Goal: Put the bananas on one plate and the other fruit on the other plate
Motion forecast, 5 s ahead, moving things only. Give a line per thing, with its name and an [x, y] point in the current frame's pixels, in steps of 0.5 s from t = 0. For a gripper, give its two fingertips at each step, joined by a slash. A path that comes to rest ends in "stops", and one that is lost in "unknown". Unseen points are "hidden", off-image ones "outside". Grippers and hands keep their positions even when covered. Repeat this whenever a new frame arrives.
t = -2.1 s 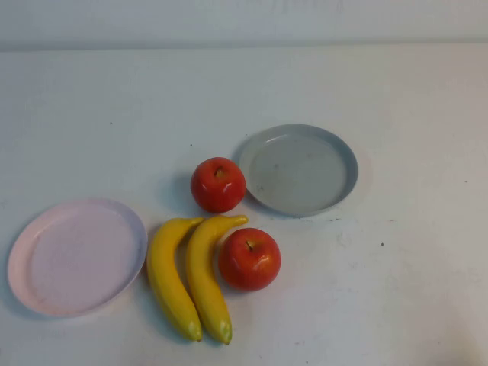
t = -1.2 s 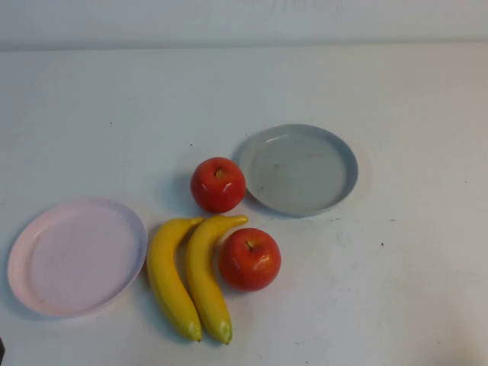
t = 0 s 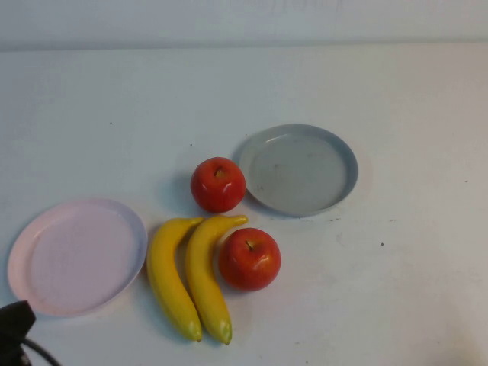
red apple: [249, 259] [249, 259] [249, 259] [250, 259] [250, 258] [251, 249] [252, 251] [201, 246] [108, 231] [74, 231] [70, 233]
robot's left gripper: [19, 314]/[19, 314] [78, 283]/[78, 283] [213, 248]/[216, 252] [228, 220]/[250, 264] [237, 213]/[257, 256] [240, 222]/[259, 265] [246, 227]/[262, 264] [209, 213]/[233, 248] [70, 209]/[110, 232] [54, 224]/[98, 237] [40, 215]/[89, 225]

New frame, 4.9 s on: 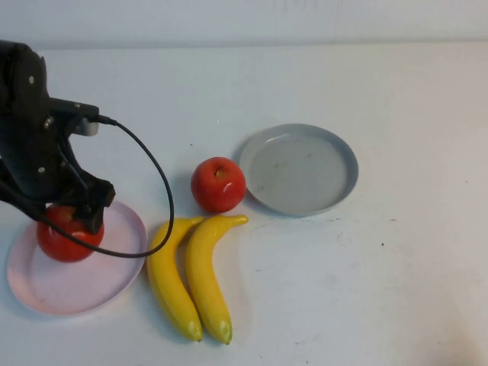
red apple: [70, 233] [67, 235] [64, 237] [61, 239] [68, 228] [76, 216] [83, 211] stops
robot's left gripper: [45, 217]/[92, 228] [32, 221]/[82, 229] [33, 229]/[83, 236] [32, 226]/[83, 231] [50, 238]/[98, 244] [71, 189]/[113, 199] [88, 150]/[133, 167] [199, 153]/[233, 177] [210, 160]/[240, 186] stops

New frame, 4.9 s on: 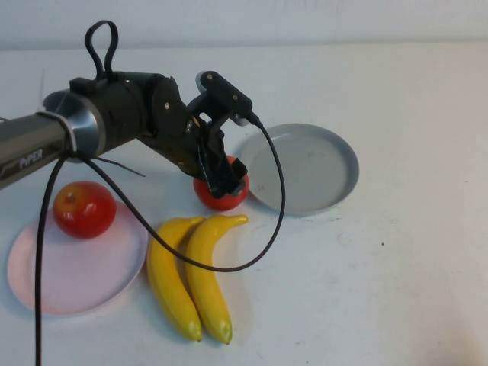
red apple: [221, 183] [216, 181] [166, 140] [160, 106] [143, 99] [151, 101] [154, 102] [156, 102] [158, 100] [156, 98] [154, 96]
robot's left gripper: [212, 162]/[237, 186] [210, 152]/[235, 175] [195, 133]/[213, 147] [155, 98]/[197, 116] [159, 68]/[201, 84] [148, 66]/[189, 75] [154, 73]/[192, 78] [143, 66]/[183, 71] [139, 81]/[179, 84] [135, 91]/[174, 95] [137, 94]/[175, 97]

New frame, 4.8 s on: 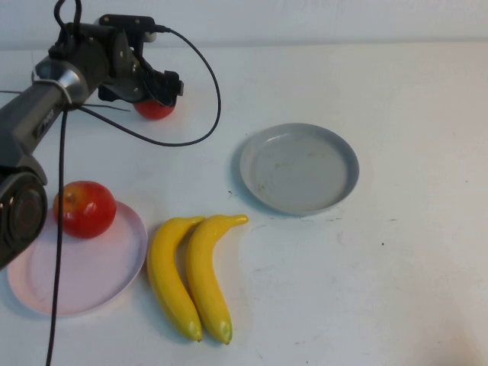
red apple: [154, 98] [153, 93] [152, 88] [151, 76] [106, 151] [63, 250] [73, 265] [77, 271] [73, 277] stops
robot's left gripper: [135, 94]/[173, 98] [140, 94]/[174, 96] [140, 94]/[173, 96] [125, 60]/[163, 68] [100, 100]/[148, 115] [22, 251]/[77, 264] [60, 270]/[108, 282] [47, 263]/[100, 273] [14, 238]/[77, 246] outside outside

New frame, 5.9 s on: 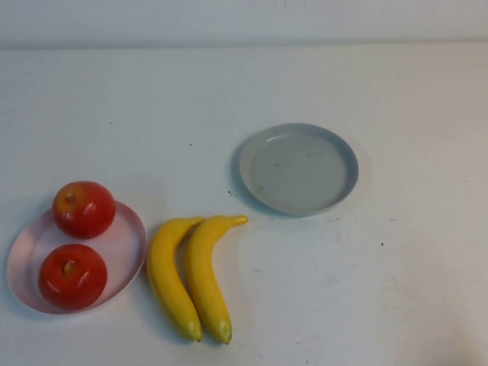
yellow banana: [209, 273] [209, 273] [209, 273] [209, 273] [209, 273] [209, 273] [209, 273] [209, 273] [216, 265] [253, 224] [291, 184]
robot's right gripper: outside outside outside outside outside outside [342, 264]/[342, 264] [208, 280]/[231, 269] [189, 270]/[222, 258] [206, 276]/[227, 267] [267, 185]/[290, 178]

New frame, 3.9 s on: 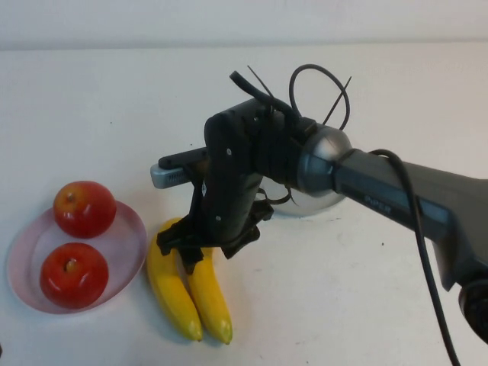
yellow banana: [209, 273] [246, 232] [283, 192] [309, 169] [322, 158] stops
yellow banana: [172, 276] [172, 276] [172, 276] [172, 276] [172, 276] [172, 276] [172, 276] [174, 271] [178, 262] [201, 237] [253, 187]
robot's right gripper: [189, 266]/[222, 254] [203, 276]/[225, 266] [240, 209]/[262, 200] [305, 163]/[325, 162] [299, 165]/[324, 164] [267, 128]/[299, 123] [161, 259]/[192, 241] [157, 325]/[193, 296] [162, 328]/[189, 306] [204, 240]/[225, 226] [273, 181]/[293, 173]

